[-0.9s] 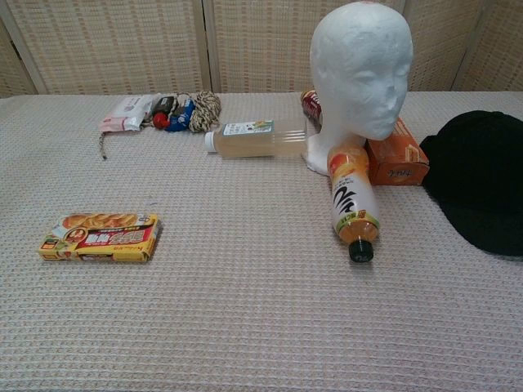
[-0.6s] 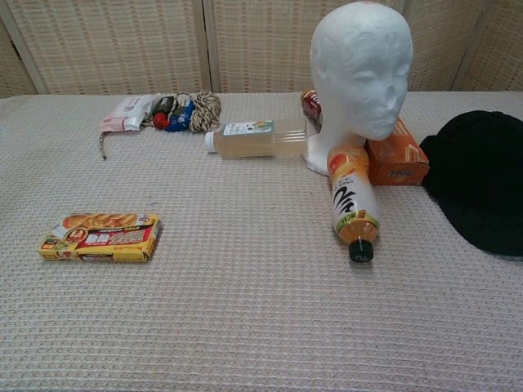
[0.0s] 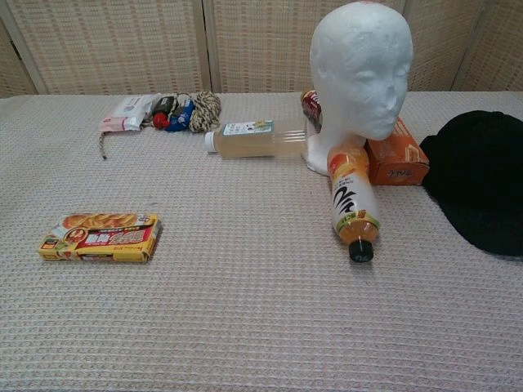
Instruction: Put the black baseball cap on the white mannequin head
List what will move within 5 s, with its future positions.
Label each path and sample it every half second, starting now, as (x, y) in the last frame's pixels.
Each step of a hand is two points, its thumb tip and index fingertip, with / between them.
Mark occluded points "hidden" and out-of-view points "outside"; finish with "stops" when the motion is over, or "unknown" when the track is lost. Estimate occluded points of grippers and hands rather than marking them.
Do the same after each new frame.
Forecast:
black baseball cap: (489, 180) (489, 180) (489, 180) (489, 179) (487, 172) (483, 156) (483, 127) (477, 89) (452, 37) (403, 10) (374, 25)
robot hand: outside outside outside outside outside outside outside outside outside (433, 18)/(441, 2) (428, 44)/(437, 21)

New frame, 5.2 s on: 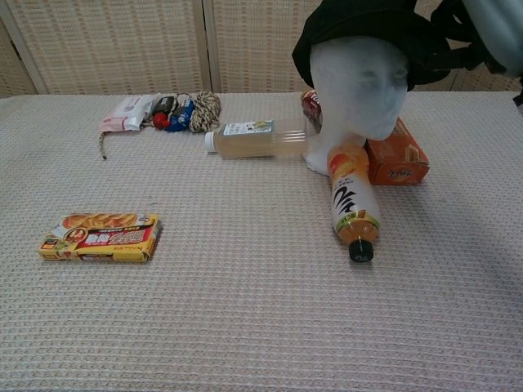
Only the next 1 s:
robot hand: (425, 62)/(435, 34) (459, 90)/(516, 64) outside

